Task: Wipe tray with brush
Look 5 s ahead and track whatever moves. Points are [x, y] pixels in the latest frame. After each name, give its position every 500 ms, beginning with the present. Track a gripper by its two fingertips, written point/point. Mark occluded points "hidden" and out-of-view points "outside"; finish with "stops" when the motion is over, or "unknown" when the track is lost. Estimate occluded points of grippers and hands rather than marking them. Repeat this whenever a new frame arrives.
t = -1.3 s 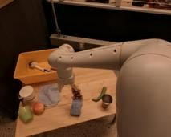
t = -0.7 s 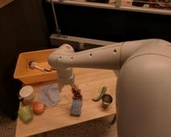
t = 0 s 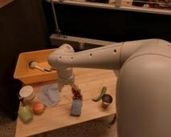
robot's right gripper: [60, 90]/[77, 88] [60, 90]/[77, 88] [59, 86]/[76, 84] [54, 69]/[68, 64] [49, 62]/[61, 53] [50, 59]/[61, 50] [39, 52]/[47, 42] [31, 51]/[38, 41] [33, 55]/[40, 44] [33, 60]/[38, 50] [31, 64]/[37, 53]

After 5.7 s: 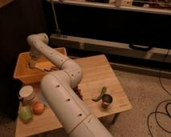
robot's right gripper: [31, 67]/[36, 57] [34, 69]/[39, 59] [37, 72]/[42, 63] [37, 74]/[42, 64] [37, 75]/[42, 65] [38, 75]/[44, 65] [39, 76]/[44, 66] [40, 75]/[44, 66] [42, 71]/[43, 69] [44, 69]/[45, 68] [45, 63]/[46, 62]

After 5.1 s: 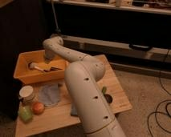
white dish brush: [40, 69] [40, 69] [40, 69] [40, 69] [40, 69] [40, 69] [40, 69] [41, 69] [47, 62] [53, 52] [52, 47]
orange plastic tray: [41, 66] [41, 66] [41, 66] [41, 66] [41, 66] [41, 66] [41, 66] [42, 66] [45, 66] stops
black slotted utensil: [55, 70] [55, 70] [55, 70] [55, 70] [55, 70] [55, 70] [55, 70] [57, 69] [59, 67] [62, 65] [60, 66]
robot's right gripper: [45, 63]/[46, 61] [42, 67]/[47, 57] [38, 69]/[44, 57] [40, 71]/[45, 59] [40, 74]/[46, 63] [40, 75]/[46, 66] [42, 72]/[44, 69] [43, 71]/[43, 70] [49, 64]/[49, 63] [53, 54]/[53, 54] [52, 51]/[53, 50]

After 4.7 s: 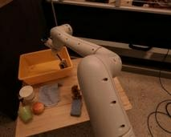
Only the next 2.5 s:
white dish brush: [53, 50] [51, 45] [51, 43] [52, 45] [53, 52] [54, 59]
black slotted utensil: [63, 64] [59, 66] [56, 68] stops
robot's right gripper: [53, 53]/[54, 52] [52, 47]/[53, 46] [51, 43]/[51, 43] [51, 48]/[51, 47] [51, 57]/[51, 57] [54, 62]/[55, 61]

